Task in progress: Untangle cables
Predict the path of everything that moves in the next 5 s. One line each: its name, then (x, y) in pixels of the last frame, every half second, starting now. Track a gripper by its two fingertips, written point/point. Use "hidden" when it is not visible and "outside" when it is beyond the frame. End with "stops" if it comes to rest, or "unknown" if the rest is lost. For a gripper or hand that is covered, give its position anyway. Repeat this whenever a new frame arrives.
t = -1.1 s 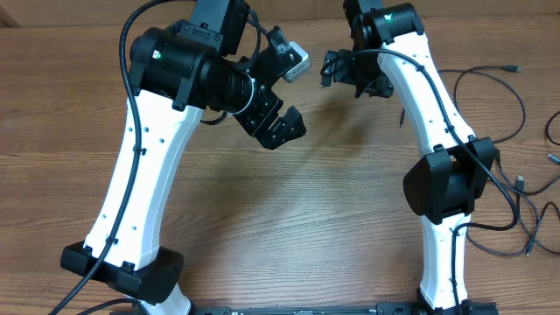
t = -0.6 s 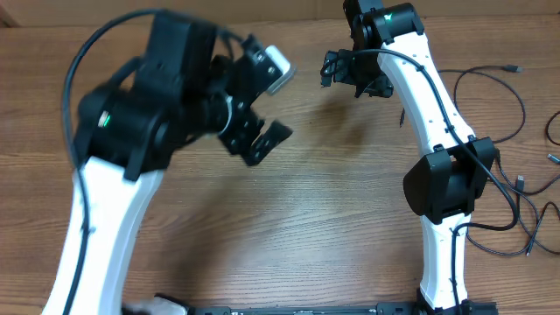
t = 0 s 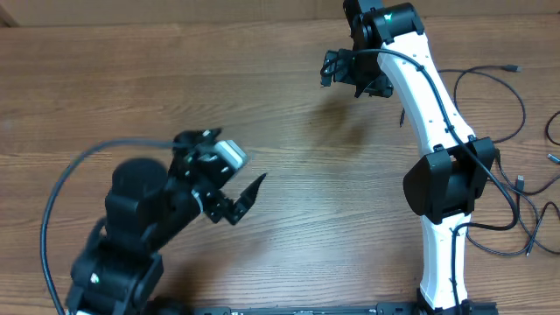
robot's left gripper: (221, 132)/(263, 173) (183, 164)/(231, 183) (148, 173)/(195, 175) (135, 190)/(182, 182) stops
robot's right gripper: (330, 83)/(371, 92) (330, 83)/(371, 92) (330, 83)/(371, 92) (330, 83)/(371, 92) (330, 83)/(371, 92) (330, 83)/(371, 92) (330, 84)/(371, 93) (330, 71)/(375, 79) (327, 50)/(374, 58) (345, 67)/(389, 74) (396, 126)/(434, 125)

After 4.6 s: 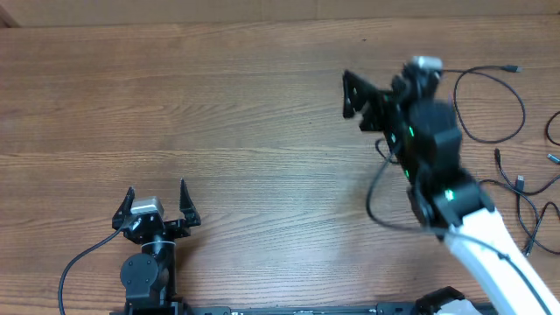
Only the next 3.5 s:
robot's right gripper: (352, 77)/(395, 82) (401, 137)/(439, 135) (406, 162)/(442, 164) (404, 175)/(444, 176) (399, 179)/(445, 172) stops

